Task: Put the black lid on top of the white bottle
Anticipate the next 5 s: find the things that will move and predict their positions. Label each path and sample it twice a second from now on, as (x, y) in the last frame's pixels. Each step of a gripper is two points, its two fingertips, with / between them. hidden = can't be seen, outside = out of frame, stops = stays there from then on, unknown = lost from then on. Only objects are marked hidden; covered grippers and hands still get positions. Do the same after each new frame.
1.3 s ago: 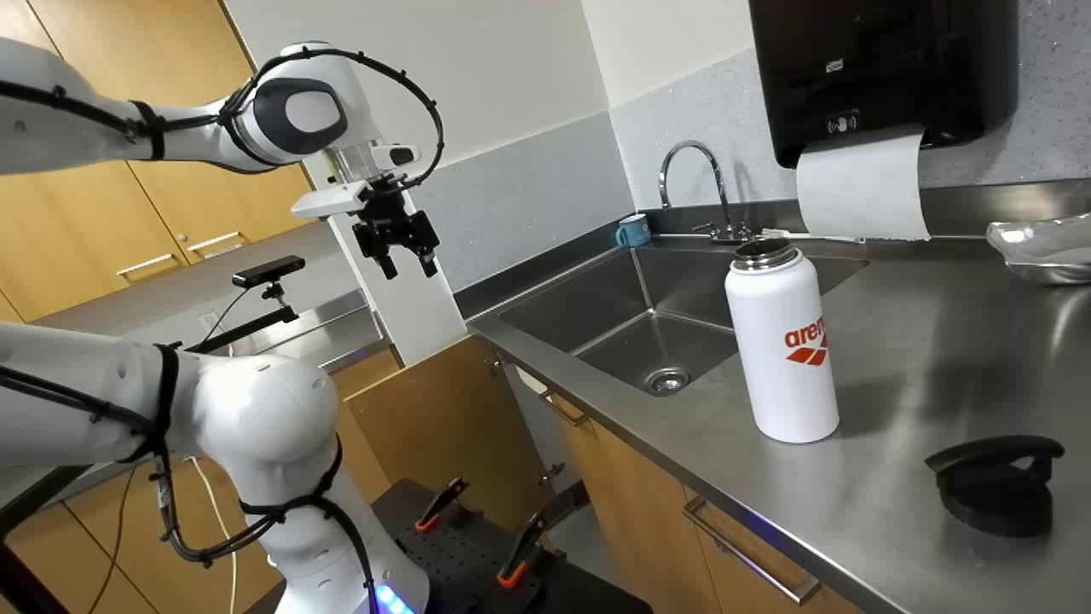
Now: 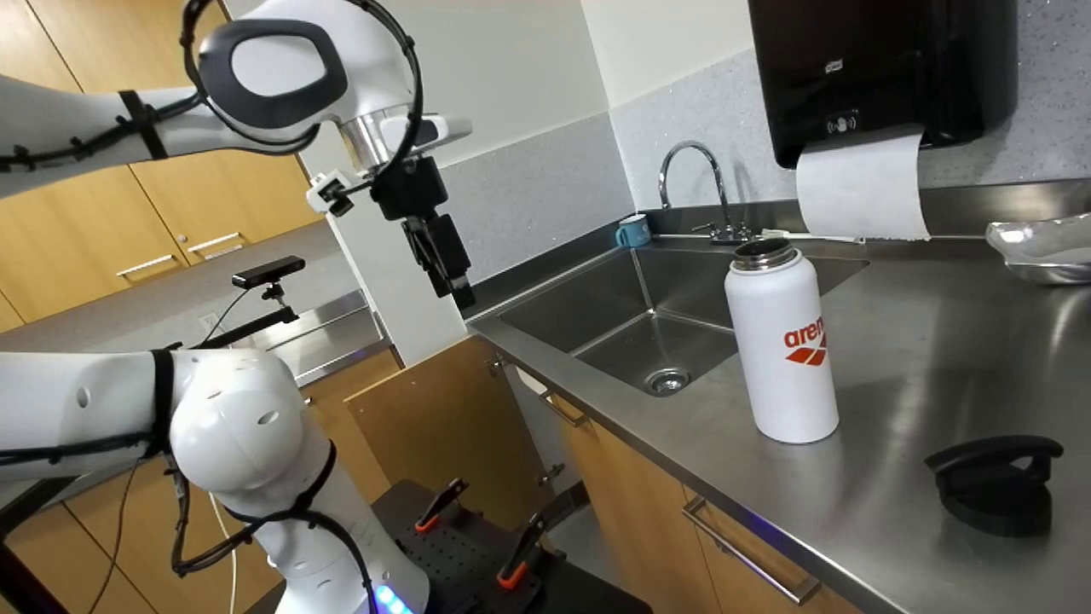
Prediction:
gripper: (470, 304)/(448, 294) (539, 367)/(529, 332) (543, 367)/(534, 331) (648, 387)/(634, 341) (816, 407)/(775, 340) (919, 405)/(848, 344) (934, 406)/(858, 347) (976, 421)/(896, 367) (1031, 460)/(942, 400) (1047, 474)/(963, 415) (1024, 465)/(994, 443)

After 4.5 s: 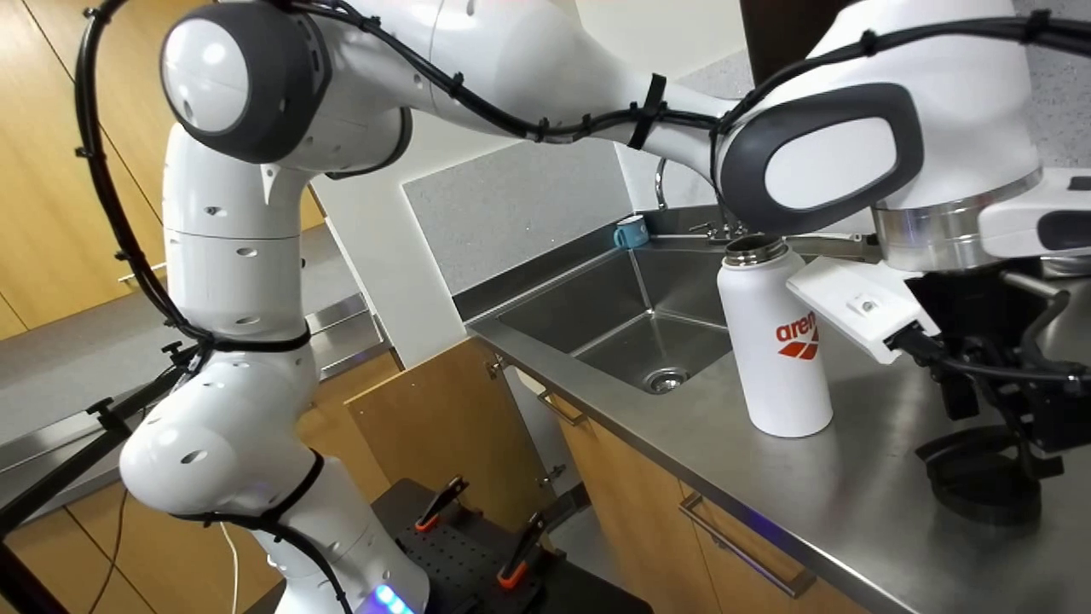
black lid with loop handle: (989, 478) (994, 482) (1013, 440) (990, 250) (912, 201) (822, 192) (743, 191) (747, 219) stops
gripper: (1045, 474)/(965, 418) (1022, 464)/(996, 444) (1037, 429)/(1015, 414) (1031, 212)/(1006, 206) (897, 89)/(878, 91) (799, 103)/(785, 106) (757, 165)/(744, 166) (761, 194)/(749, 195) (764, 196)/(748, 197) (782, 182)/(732, 186) (769, 96)/(704, 117)

